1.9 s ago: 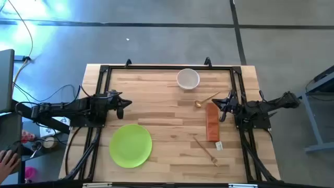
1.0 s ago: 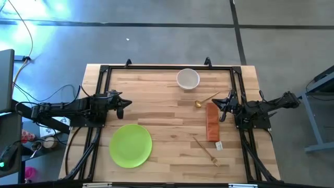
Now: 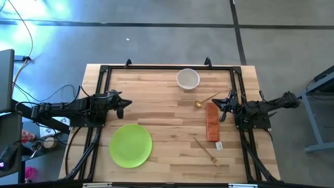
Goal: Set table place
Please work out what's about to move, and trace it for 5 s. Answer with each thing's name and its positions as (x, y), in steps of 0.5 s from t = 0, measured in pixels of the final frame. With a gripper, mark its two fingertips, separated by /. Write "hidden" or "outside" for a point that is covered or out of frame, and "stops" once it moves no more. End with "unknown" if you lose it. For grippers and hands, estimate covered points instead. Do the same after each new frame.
green plate: (130, 146) (130, 146) (130, 146) (130, 146) (130, 146) (133, 145) (138, 142) (146, 139) (159, 125) (167, 120) (168, 121)
robot's left gripper: (132, 102)/(132, 102) (132, 108)/(132, 108) (124, 106)/(124, 106) (122, 126)/(123, 128) (122, 123)/(125, 128) (122, 127)/(125, 131) (125, 128)/(125, 128) (134, 125)/(134, 125) (144, 115)/(144, 115) (151, 113)/(151, 113) (150, 114)/(150, 115)
robot's right gripper: (212, 99)/(212, 99) (212, 100)/(212, 100) (218, 90)/(218, 90) (214, 96)/(214, 96) (214, 96)/(214, 96) (215, 95)/(215, 95) (215, 93)/(215, 93) stops

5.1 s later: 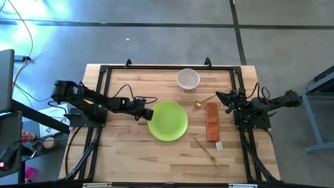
white bowl: (188, 79) (188, 79) (188, 79) (187, 80) (187, 80) (180, 86) (173, 120) (170, 121) stops
robot's left gripper: (150, 114)/(151, 114) (150, 111)/(156, 114) (149, 101)/(155, 107) (144, 101)/(150, 107) (143, 101)/(150, 107) (138, 99)/(144, 105) (127, 94)/(134, 100) stops
robot's right gripper: (216, 92)/(216, 92) (221, 86)/(221, 86) (208, 87)/(210, 85) (195, 78)/(200, 75) (193, 81)/(195, 80) (185, 79)/(185, 79) (178, 112)/(178, 112) (176, 115)/(176, 115) (175, 116)/(176, 115) (191, 124)/(194, 121) (206, 154)/(209, 151)

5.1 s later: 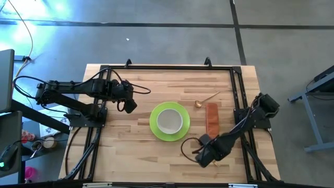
gold fork: (207, 152) (207, 152) (207, 152) hidden (181, 95) (182, 97) (185, 101) (188, 106) (186, 111) (181, 107) (181, 106)
robot's left gripper: (128, 93)/(133, 101) (128, 95)/(133, 102) (128, 95)/(133, 102) (131, 101)/(135, 109) (133, 104)/(136, 111) (150, 107)/(151, 114) (156, 106)/(158, 112) (153, 105)/(154, 111) (144, 103)/(145, 109) (158, 107)/(160, 113) (170, 108)/(172, 113)
robot's right gripper: (207, 155)/(210, 153) (209, 155)/(212, 152) (208, 156)/(209, 155) (209, 146)/(209, 146) (192, 102)/(192, 102) (186, 91)/(186, 91) (184, 93)/(184, 93) (190, 100)/(190, 100) (185, 103)/(185, 103) (181, 100)/(181, 100) (182, 98)/(182, 98)

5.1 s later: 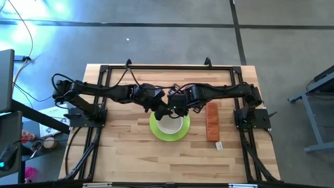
gold fork: (181, 106) (183, 99) (179, 103) (177, 105) (170, 106) (168, 104) (168, 103) (167, 98) (157, 102) (146, 108) (141, 116)
robot's left gripper: (170, 108)/(173, 113) (166, 104)/(169, 110) (167, 102)/(169, 107) (167, 105)/(168, 109) (168, 107)/(169, 112) (167, 106)/(169, 109) (167, 106)/(167, 107) (167, 103)/(167, 103) (146, 88)/(146, 88) (139, 107)/(139, 107) (142, 125)/(143, 125)
robot's right gripper: (181, 97)/(181, 97) (189, 91)/(189, 91) (182, 96)/(182, 96) (185, 99)/(185, 99) (176, 98)/(176, 98) (175, 98)/(175, 98) (175, 97)/(175, 97) (188, 86)/(188, 82) (207, 75)/(208, 70) stops

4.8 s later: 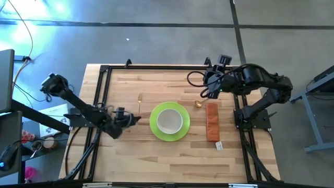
gold fork: (139, 111) (142, 122) stops
robot's left gripper: (141, 117)/(141, 117) (143, 128)/(143, 128) (143, 129)/(143, 129) (142, 130)/(143, 130) (141, 130)/(143, 130) (136, 125)/(139, 125) (135, 124)/(137, 124) (136, 127)/(139, 127) (143, 129)/(145, 129) (141, 108)/(142, 108) (143, 107)/(146, 110)

